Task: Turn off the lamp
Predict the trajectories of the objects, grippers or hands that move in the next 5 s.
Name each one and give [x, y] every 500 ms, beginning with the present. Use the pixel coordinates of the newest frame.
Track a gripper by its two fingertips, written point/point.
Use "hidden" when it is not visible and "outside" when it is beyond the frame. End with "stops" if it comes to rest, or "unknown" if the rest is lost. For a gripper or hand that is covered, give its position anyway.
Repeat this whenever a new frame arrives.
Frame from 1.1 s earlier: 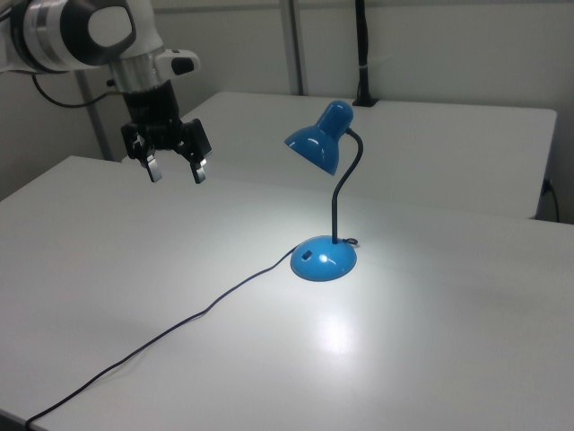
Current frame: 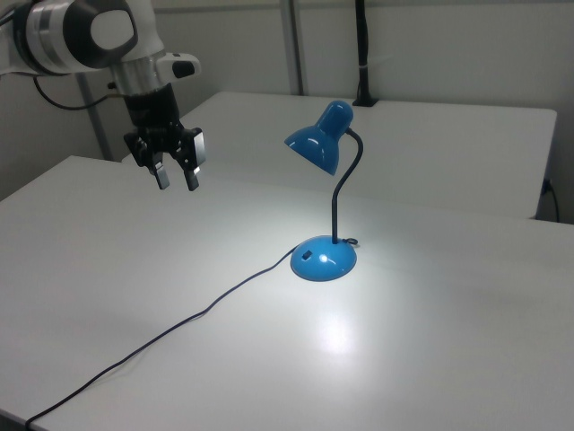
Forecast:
gripper: [195, 188]/[167, 187] [180, 188]/[180, 188] [201, 186]/[201, 186] [233, 205]/[233, 205] [269, 241]/[269, 241] [291, 250]/[291, 250] [298, 252]/[298, 252] [301, 256]/[301, 256] [302, 255]/[302, 255] [303, 257]/[303, 257] [294, 250]/[294, 250]

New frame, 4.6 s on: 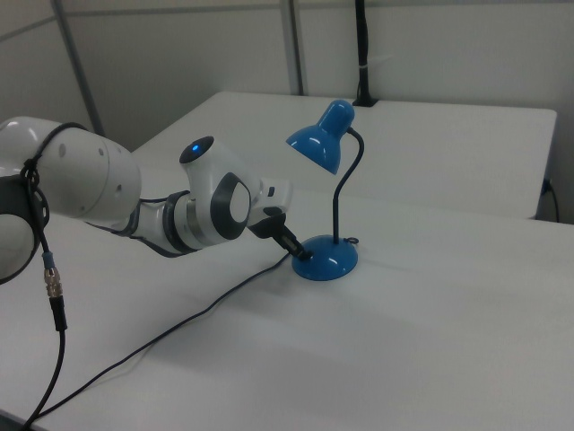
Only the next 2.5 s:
gripper: [303, 256]/[303, 256] [278, 246]/[277, 246] [215, 236]/[215, 235] [168, 201]/[168, 201] [163, 186]/[157, 185] [177, 177]/[141, 174]

